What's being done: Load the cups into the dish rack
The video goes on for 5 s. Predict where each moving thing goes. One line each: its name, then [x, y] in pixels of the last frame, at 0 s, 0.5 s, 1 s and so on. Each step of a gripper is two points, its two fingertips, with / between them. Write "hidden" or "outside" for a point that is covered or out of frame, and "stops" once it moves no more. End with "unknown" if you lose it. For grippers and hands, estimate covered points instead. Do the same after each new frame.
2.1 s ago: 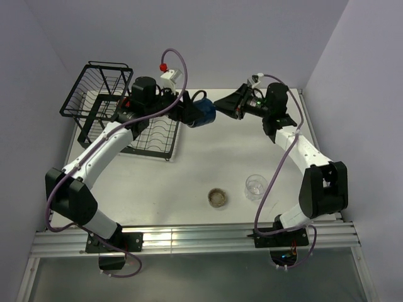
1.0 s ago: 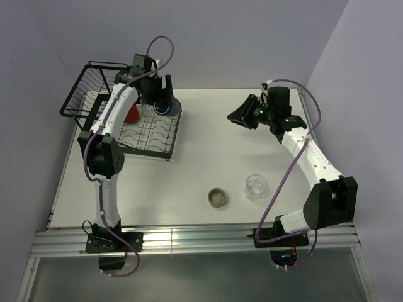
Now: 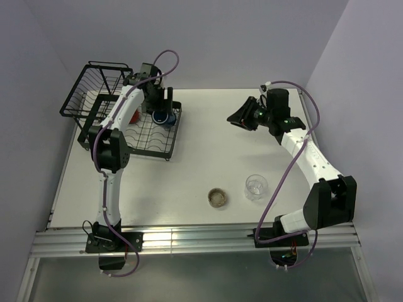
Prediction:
clear glass tumbler: [256, 187] [256, 187] [256, 187] [256, 187] [256, 187] [256, 187] [256, 187] [256, 187] [256, 187] [254, 184] [242, 159]
robot's left gripper: [156, 115]/[172, 115] [156, 117]/[172, 117] [157, 116]/[174, 115] [160, 111]/[177, 111] [159, 111]/[178, 112] [158, 99]/[178, 100] [156, 92]/[178, 92] [172, 118]/[194, 119] [168, 122]/[191, 123] [168, 125]/[190, 127] [172, 123]/[193, 123]
robot's right gripper: [228, 119]/[231, 121] [228, 119]/[231, 122] [228, 120]/[232, 122] [229, 120]/[233, 123] [230, 121]/[234, 123] [230, 121]/[235, 124] [237, 126]/[243, 128] [242, 167]/[249, 169] [243, 181]/[250, 183] [245, 184]/[245, 184] [239, 152]/[239, 152]

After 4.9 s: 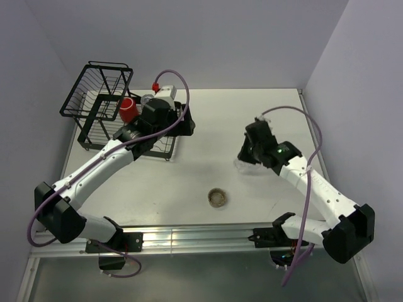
clear glass tumbler: [246, 163] [213, 129] [207, 124] [202, 119] [196, 117] [182, 108] [162, 113] [150, 116] [147, 115] [147, 117] [147, 119]
robot's left gripper: [171, 124]/[193, 124] [178, 114]/[192, 115] [189, 118]/[198, 121] [192, 117]/[196, 119] [190, 119]/[196, 121] [166, 105]/[180, 104] [149, 114]/[165, 113] [138, 116]/[155, 114] [137, 113]/[153, 112] [138, 116]/[153, 114] [139, 119]/[154, 118]
robot's right gripper: [240, 156]/[240, 156] [214, 123]/[214, 123] [203, 112]/[203, 112] [204, 112]/[204, 112] [205, 111]/[206, 114] [223, 110]/[227, 113] [229, 116]/[234, 119] [229, 118]/[234, 121] [228, 120]/[233, 122] stops

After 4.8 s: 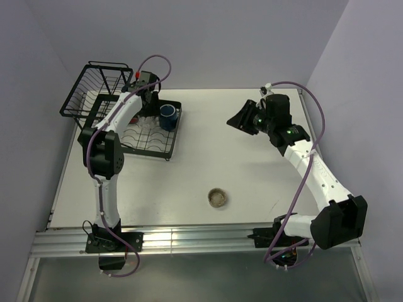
small speckled beige cup: [217, 198] [217, 198] [217, 198] [217, 198] [217, 198] [217, 198] [217, 198] [217, 198] [216, 186] [212, 154] [207, 133]
robot's left gripper: [139, 118]/[154, 117] [139, 119]/[154, 117] [137, 116]/[154, 115] [138, 111]/[156, 109] [141, 103]/[160, 101] [144, 102]/[166, 99] [137, 112]/[159, 109] [134, 115]/[156, 112] [129, 115]/[153, 111] [150, 115]/[167, 116] [174, 118]/[183, 122]
robot's right gripper: [228, 122]/[233, 124] [228, 122]/[233, 125] [227, 123]/[233, 125] [226, 125]/[232, 127] [225, 129]/[231, 131] [213, 166]/[219, 166] [205, 194]/[211, 193] [207, 199]/[214, 197] [206, 194]/[206, 194] [205, 144]/[206, 144] [204, 127]/[204, 127]

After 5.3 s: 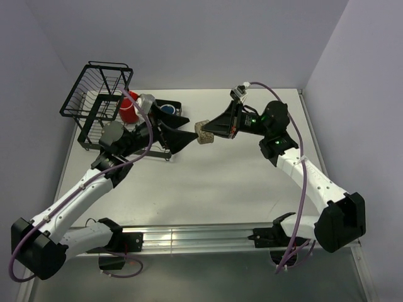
small speckled beige cup: [204, 132] [205, 128] [204, 129] [204, 130] [199, 125] [181, 107] [143, 72] [115, 74] [94, 85] [92, 94] [96, 99]
robot's left gripper: [188, 119]/[197, 133] [195, 120]/[205, 137] [201, 121]/[212, 138] [204, 121]/[212, 134] [203, 124]/[211, 137] [192, 120]/[204, 130] [131, 70]/[150, 65] [100, 82]/[116, 74] [81, 87]/[96, 77] [82, 95]/[96, 86] [88, 102]/[102, 93]
robot's right gripper: [202, 127]/[202, 127] [204, 123]/[203, 123] [203, 124]/[203, 124] [203, 125]/[203, 125] [203, 123]/[203, 126] [218, 119]/[219, 122] [228, 123]/[233, 127] [228, 126]/[233, 129] [228, 129]/[233, 131] [226, 132]/[231, 135] [226, 132]/[231, 135]

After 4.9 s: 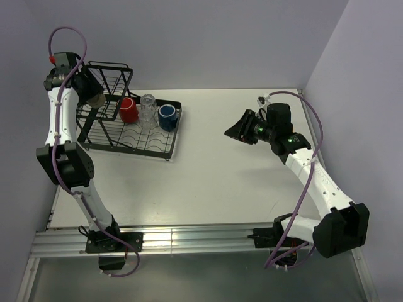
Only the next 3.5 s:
robot's left gripper: [88, 102]/[101, 93] [90, 103]/[103, 94] [90, 102]/[103, 93] [90, 103]/[106, 92] [90, 103]/[107, 92] [84, 92]/[103, 80] [117, 79]/[141, 72] [166, 124]/[186, 129]
robot's right gripper: [226, 132]/[231, 135] [225, 133]/[230, 135] [225, 134]/[230, 137] [224, 135]/[229, 137] [224, 135]/[229, 137] [224, 135]/[229, 137] [229, 130]/[238, 133] [257, 126]/[275, 127]

